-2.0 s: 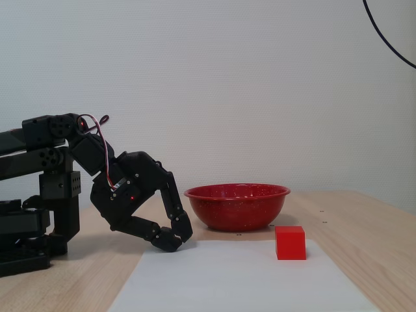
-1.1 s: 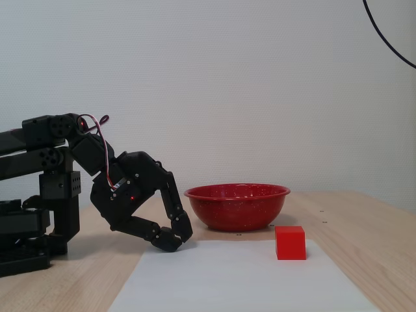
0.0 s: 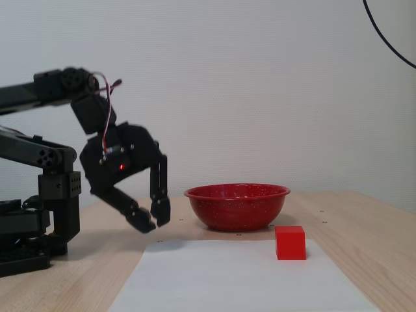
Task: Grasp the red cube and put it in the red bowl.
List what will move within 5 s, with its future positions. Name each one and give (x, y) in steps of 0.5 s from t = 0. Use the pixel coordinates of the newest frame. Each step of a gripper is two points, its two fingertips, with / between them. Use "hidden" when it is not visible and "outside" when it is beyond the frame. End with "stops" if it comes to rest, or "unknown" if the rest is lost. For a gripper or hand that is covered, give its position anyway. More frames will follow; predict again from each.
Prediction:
red cube: (291, 243) (291, 243) (291, 243) (291, 243) (291, 243) (291, 243) (291, 243) (291, 243) (289, 243) (280, 238) (259, 214)
black robot gripper: (153, 229)/(161, 226) (168, 201)/(176, 199) (196, 194)/(206, 192) (224, 198)/(246, 196) (234, 218)/(290, 209) (243, 233)/(315, 220) (252, 245)/(324, 232) (261, 255)/(330, 242) (265, 255)/(318, 247) (263, 249)/(300, 247) (243, 224)/(277, 221)

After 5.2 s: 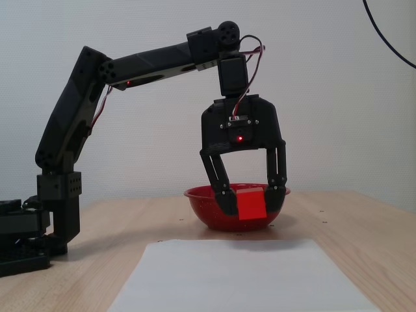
red cube: (251, 204) (251, 173) (243, 163) (232, 162) hidden hidden hidden hidden hidden hidden hidden
black robot gripper: (235, 214)/(268, 211) (237, 183)/(269, 175) (232, 175)/(259, 164) (219, 177)/(246, 164) (218, 174)/(239, 164) (222, 166)/(229, 163) (213, 171)/(221, 167) (205, 184)/(212, 180) (197, 209)/(203, 204) (188, 234)/(195, 229) (184, 245)/(190, 240)

